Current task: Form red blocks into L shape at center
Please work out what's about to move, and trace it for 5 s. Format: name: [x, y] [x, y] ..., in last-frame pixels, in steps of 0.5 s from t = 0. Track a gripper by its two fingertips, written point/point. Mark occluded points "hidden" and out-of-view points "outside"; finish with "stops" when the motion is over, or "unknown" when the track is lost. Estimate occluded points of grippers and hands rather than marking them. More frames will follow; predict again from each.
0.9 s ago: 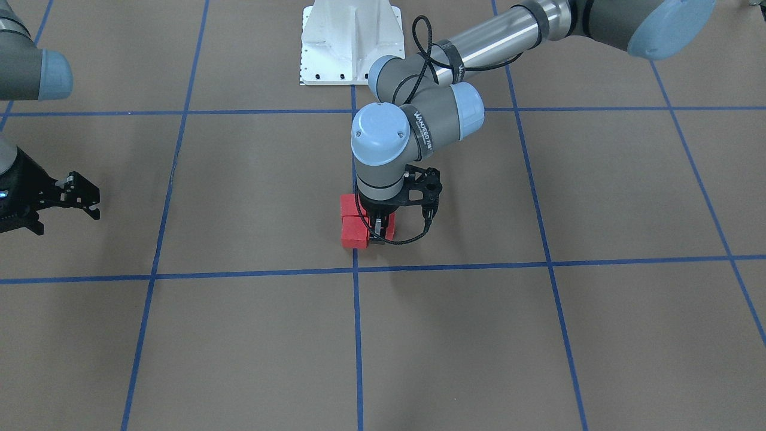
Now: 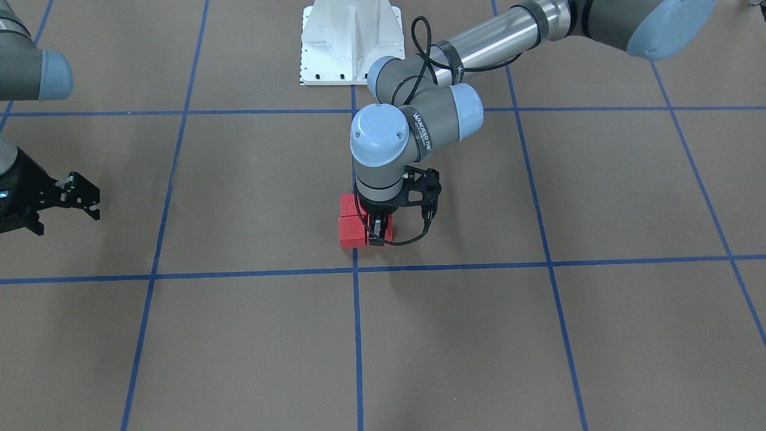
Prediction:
robot's left gripper: [382, 216]/[379, 240] [382, 213]/[378, 242] [386, 205]/[380, 244] [430, 205]/[413, 242] [539, 195]/[506, 219] [680, 185]/[635, 189] outside outside outside outside outside
robot's right gripper: [96, 217]/[44, 231] [96, 217]/[44, 231] [99, 217]/[47, 232] [109, 220]/[56, 237] [99, 227]/[45, 242] [18, 252]/outside outside outside outside outside outside

